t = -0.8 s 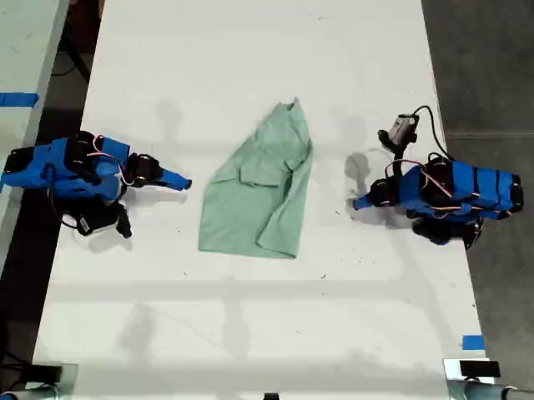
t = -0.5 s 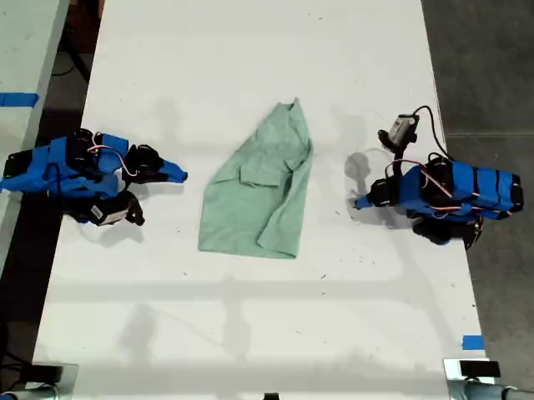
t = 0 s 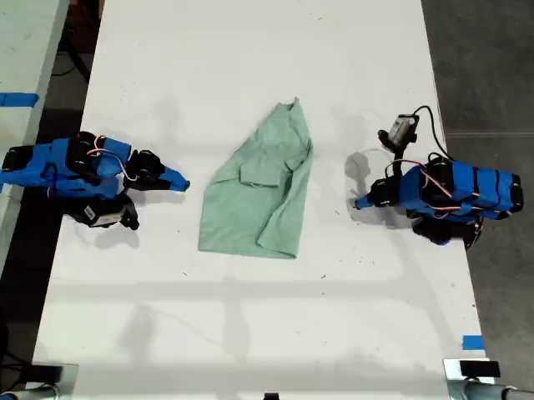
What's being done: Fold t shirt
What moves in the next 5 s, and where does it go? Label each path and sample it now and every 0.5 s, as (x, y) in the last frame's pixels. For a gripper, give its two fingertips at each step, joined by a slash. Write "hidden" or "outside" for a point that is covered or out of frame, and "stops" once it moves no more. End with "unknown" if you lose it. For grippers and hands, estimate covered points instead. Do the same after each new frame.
robot's left gripper: (186, 188)/(186, 188) (194, 210)/(201, 209) (201, 219)/(213, 220) (217, 227)/(219, 228) (204, 218)/(204, 218) (224, 210)/(224, 210) (244, 211)/(245, 211) (263, 226)/(267, 228) (269, 225)/(277, 229) (224, 172)/(225, 172) (188, 177)/(188, 177)

